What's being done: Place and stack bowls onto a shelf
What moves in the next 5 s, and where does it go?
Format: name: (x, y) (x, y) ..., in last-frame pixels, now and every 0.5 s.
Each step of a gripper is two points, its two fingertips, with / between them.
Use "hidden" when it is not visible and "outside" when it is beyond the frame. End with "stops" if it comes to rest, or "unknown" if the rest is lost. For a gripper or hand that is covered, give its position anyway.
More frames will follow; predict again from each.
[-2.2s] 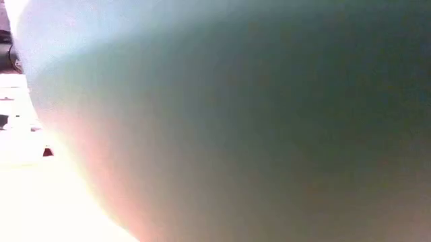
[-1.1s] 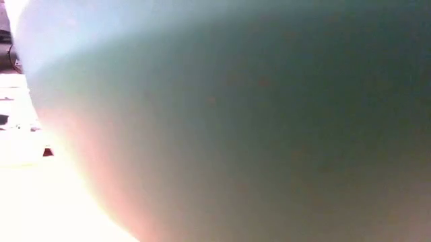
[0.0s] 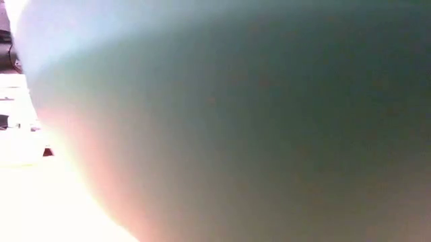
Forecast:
robot's right gripper: (323, 48)/(323, 48) (326, 26)/(326, 26) (354, 53)/(354, 53) (383, 52)/(378, 60) outside outside outside outside outside outside outside

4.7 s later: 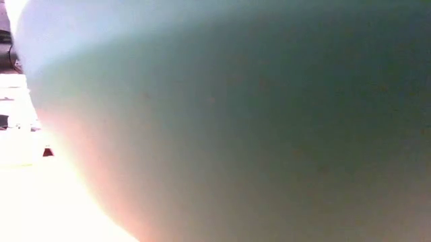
robot's right gripper: outside outside (363, 120)/(363, 120) (286, 67)/(286, 67) (311, 91)/(311, 91) (333, 105)/(333, 105) (336, 112)/(336, 112) (336, 113)/(336, 113) (337, 117)/(337, 117) (335, 122)/(336, 122) (334, 121)/(337, 118)

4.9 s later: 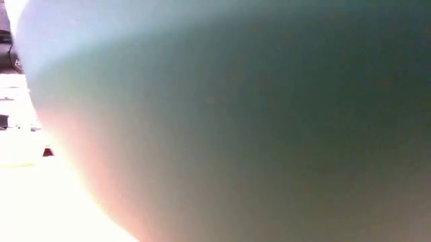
green bowl: (253, 113) (253, 113) (253, 113) (253, 113) (253, 113) (253, 113) (253, 113) (254, 113) (257, 112) (262, 110) (275, 103)
robot's right gripper: (334, 122)/(337, 120) (332, 107)/(336, 105) (321, 81)/(323, 83) (336, 26)/(327, 35) (337, 44)/(324, 51) (306, 66)/(294, 78) (284, 71)/(272, 87) (259, 93)/(250, 109) (258, 107)/(250, 124) (261, 112)/(253, 129) (258, 124)/(251, 139)

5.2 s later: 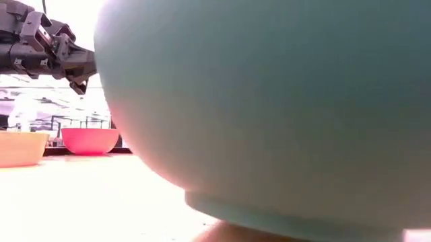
green bowl: (283, 99) (310, 84) (286, 15) (297, 31) (309, 65) (314, 95) (317, 114) (320, 117) stops
robot's left gripper: (112, 65)/(109, 60) (112, 65)/(109, 60) (112, 65)/(108, 60) (112, 65)/(109, 60) (112, 65)/(109, 60) (112, 65)/(109, 60) (112, 65)/(109, 60) (112, 65)/(109, 60) (112, 61)/(109, 56) (111, 42)/(108, 35) (111, 37)/(111, 36)
robot's right gripper: (254, 137)/(246, 153) (236, 134)/(236, 134) (263, 43)/(263, 43) (301, 39)/(301, 39) (323, 62)/(323, 62) (329, 95)/(329, 95) (328, 114)/(328, 113) (326, 109)/(331, 107) (295, 75)/(298, 78) (284, 60)/(285, 64) (277, 44)/(276, 48)

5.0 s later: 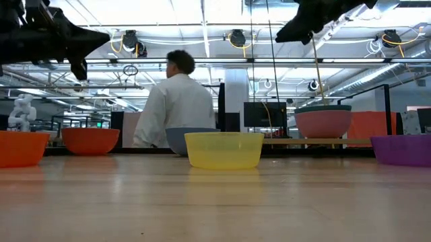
robot's left gripper: (111, 37)/(111, 36) (101, 33)/(101, 33) (105, 42)/(105, 42) (110, 64)/(111, 62) (128, 91)/(128, 90) (133, 102)/(133, 102) (161, 105)/(160, 105) (172, 132)/(170, 133) (176, 121)/(174, 122) (176, 127)/(174, 128) (175, 130)/(174, 131)
robot's right gripper: (277, 44)/(276, 48) (247, 13)/(246, 17) (209, 26)/(210, 29) (209, 17)/(209, 20) (216, 15)/(216, 17) (216, 15)/(216, 18) (218, 17)/(218, 20) (227, 13)/(226, 16) (231, 12)/(229, 15) (231, 15)/(230, 17) (233, 21)/(232, 23)

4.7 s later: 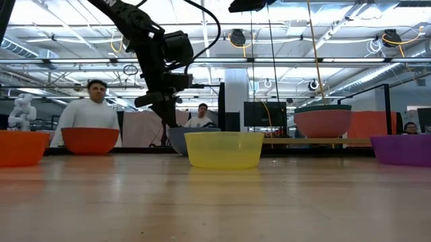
gray bowl: (194, 141) (194, 141) (193, 141) (194, 141) (194, 141) (193, 141) (192, 140) (190, 138) (186, 133) (174, 108) (186, 58)
robot's left gripper: (175, 127)/(174, 128) (174, 140)/(172, 141) (177, 133)/(176, 134) (188, 120)/(186, 122) (181, 124)/(180, 125) (182, 128)/(181, 129) (180, 129)/(179, 130) (180, 144)/(178, 145) (184, 141)/(184, 141) (178, 111)/(178, 111) (188, 49)/(188, 49)
robot's right gripper: (232, 17)/(231, 20) (233, 21)/(232, 23) (233, 21)/(232, 23) (234, 23)/(233, 25) (235, 26)/(234, 28) (235, 26)/(234, 27) (235, 26)/(234, 27) (235, 26)/(234, 27) (235, 26)/(234, 27) (239, 19)/(238, 21) outside/(264, 0)

